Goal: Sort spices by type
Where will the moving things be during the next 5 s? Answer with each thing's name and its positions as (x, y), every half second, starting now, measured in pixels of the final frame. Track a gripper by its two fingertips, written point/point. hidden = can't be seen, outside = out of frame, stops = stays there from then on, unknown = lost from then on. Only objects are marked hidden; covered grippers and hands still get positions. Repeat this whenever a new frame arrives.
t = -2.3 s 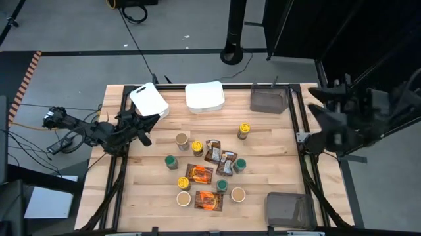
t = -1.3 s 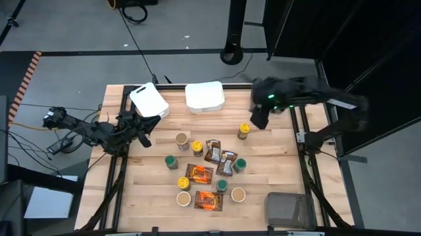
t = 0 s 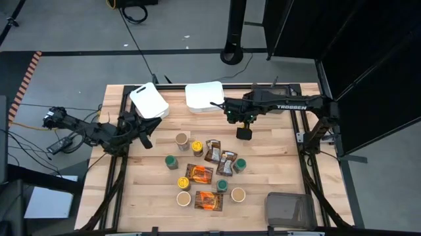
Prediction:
yellow-lidded spice jar: (243, 131) (243, 131) (243, 131) (243, 131) (243, 131) (243, 131) (243, 131) (243, 131) (248, 115) (257, 95) (263, 83)
robot's right gripper: (241, 131)/(243, 116) (241, 129)/(244, 114) (243, 134)/(247, 119) (242, 135)/(245, 122) (244, 135)/(246, 124) (244, 135)/(246, 122) (243, 136)/(244, 123) (243, 134)/(244, 125) (241, 123)/(245, 116) (260, 93)/(268, 89) (262, 85)/(270, 80)

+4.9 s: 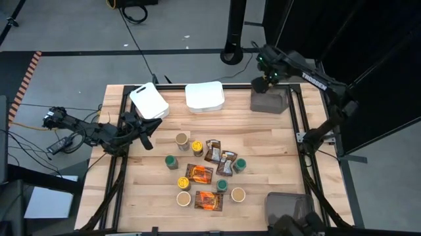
robot's left gripper: (162, 119)/(162, 120) (159, 115)/(159, 116) (158, 113)/(158, 114) (158, 113)/(158, 114) (163, 122)/(163, 124) (148, 107)/(147, 117) (159, 92)/(164, 103) (185, 119)/(185, 128) (184, 125)/(182, 138) (183, 126)/(182, 139) (183, 133)/(183, 146)
robot's right gripper: (263, 85)/(271, 81) (257, 86)/(264, 82) (254, 88)/(261, 84) (254, 89)/(262, 83) (257, 64)/(266, 57) (261, 67)/(269, 58) (270, 68)/(279, 60) (272, 71)/(280, 62) (272, 80)/(279, 71) (270, 83)/(277, 74) (270, 83)/(277, 74)

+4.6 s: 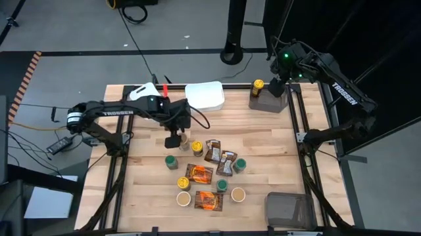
tan-lidded spice jar: (182, 142) (182, 142) (182, 142) (183, 140) (181, 130) (164, 110) (147, 90) (144, 88) (146, 91) stops
robot's left gripper: (183, 128)/(182, 141) (184, 134)/(183, 147) (185, 134)/(185, 146) (185, 136)/(185, 146) (181, 122)/(185, 132) (159, 96)/(167, 104) (139, 82)/(149, 86) (140, 85)/(150, 87) (140, 86)/(151, 86) (143, 86)/(154, 86) (143, 87)/(155, 88)

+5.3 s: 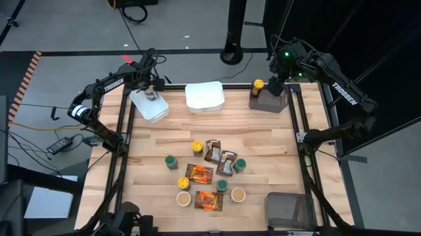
green-lidded spice jar: (171, 162) (171, 162) (171, 162) (171, 162) (171, 162) (171, 162) (171, 162) (171, 160) (172, 155) (176, 141) (186, 113)
robot's left gripper: (143, 87)/(156, 88) (143, 79)/(156, 83) (164, 91)/(171, 101) (169, 122)/(172, 136) (169, 139)/(171, 154) (170, 151)/(171, 166) (173, 157)/(174, 172) (173, 158)/(173, 168) (173, 156)/(174, 164) (175, 136)/(177, 144) (177, 95)/(182, 101)

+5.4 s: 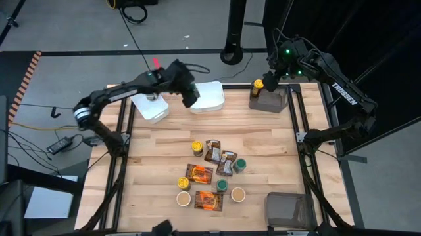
robot's left gripper: (189, 84)/(194, 90) (192, 83)/(194, 89) (193, 87)/(195, 93) (192, 85)/(194, 92) (192, 84)/(194, 92) (190, 86)/(192, 93) (190, 88)/(192, 95) (189, 86)/(192, 96) (191, 74)/(194, 86) (191, 108)/(189, 121) (177, 103)/(178, 117)
robot's right gripper: (263, 76)/(269, 69) (263, 76)/(269, 69) (263, 76)/(269, 69) (262, 76)/(269, 69) (262, 76)/(269, 69) (262, 76)/(269, 69) (263, 76)/(269, 69) (263, 75)/(269, 69) (263, 75)/(269, 69) (262, 75)/(268, 68) (226, 104)/(228, 95)

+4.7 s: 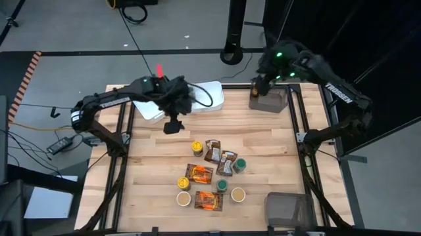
yellow-lidded spice jar: (197, 148) (197, 148) (197, 148) (197, 148) (197, 148) (198, 149) (198, 149) hidden hidden (264, 84) (264, 85)
robot's left gripper: (186, 114)/(184, 127) (169, 94)/(173, 109) (162, 92)/(166, 107) (158, 94)/(161, 109) (158, 94)/(161, 109) (158, 94)/(161, 109) (158, 94)/(161, 109) (158, 94)/(161, 109) (160, 93)/(163, 108) stops
robot's right gripper: (250, 81)/(255, 74) (213, 120)/(213, 111) (190, 139)/(192, 125) (190, 148)/(193, 134) (193, 152)/(196, 138) (194, 153)/(197, 141) (195, 151)/(197, 142) (202, 135)/(206, 126) (236, 97)/(241, 89) (266, 83)/(274, 78) (263, 86)/(271, 83)

